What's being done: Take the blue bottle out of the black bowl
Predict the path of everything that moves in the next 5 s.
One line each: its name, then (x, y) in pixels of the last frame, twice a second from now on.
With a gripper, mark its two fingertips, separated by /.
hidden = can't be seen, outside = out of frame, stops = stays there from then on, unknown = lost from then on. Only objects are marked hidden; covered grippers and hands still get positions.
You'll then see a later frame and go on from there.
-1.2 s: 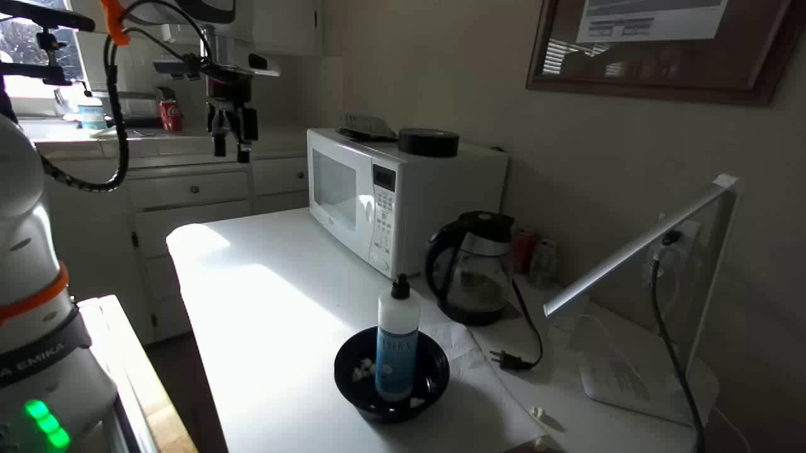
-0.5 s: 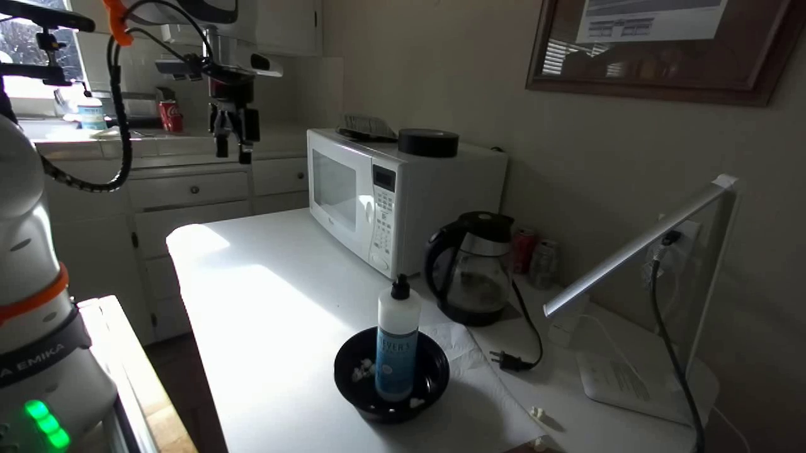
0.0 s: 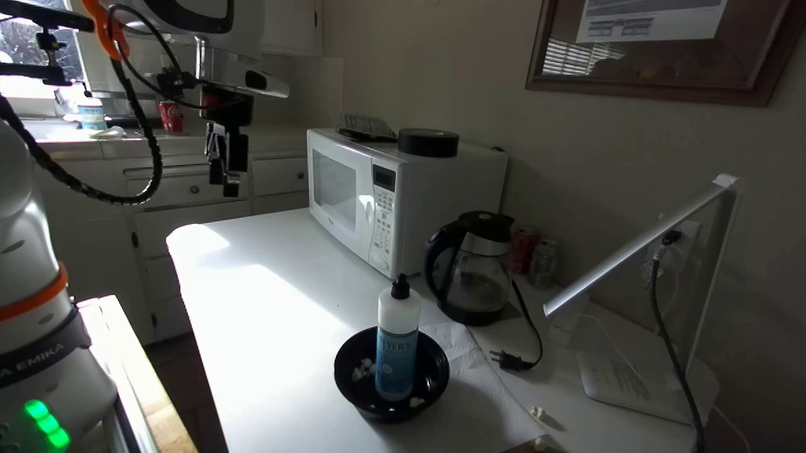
gripper: (233, 196)/(219, 185) (233, 188)/(223, 176) (233, 188)/(224, 176) (284, 142)/(274, 130) (336, 115)/(325, 104) (364, 154)/(353, 144) (380, 203)/(376, 184) (391, 236)/(391, 214) (400, 294)/(403, 266) (404, 317)/(410, 287) (400, 328)/(405, 298)

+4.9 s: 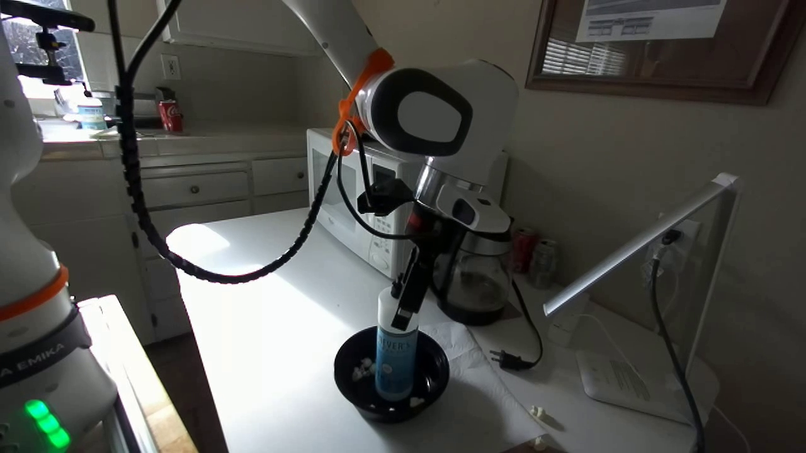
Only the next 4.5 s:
blue-labeled soap bottle: (397, 344) (396, 342) (395, 303) (359, 279) (318, 258) (322, 257) (344, 263) (348, 270) (349, 278) (350, 284)
gripper: (400, 327)/(405, 298) (399, 327)/(403, 306) (401, 291)/(401, 270) (363, 240)/(354, 223) (327, 238)/(313, 226) (332, 240)/(318, 227) (355, 250)/(342, 236) (357, 267)/(347, 253) (358, 254)/(343, 236) (352, 208)/(327, 192)

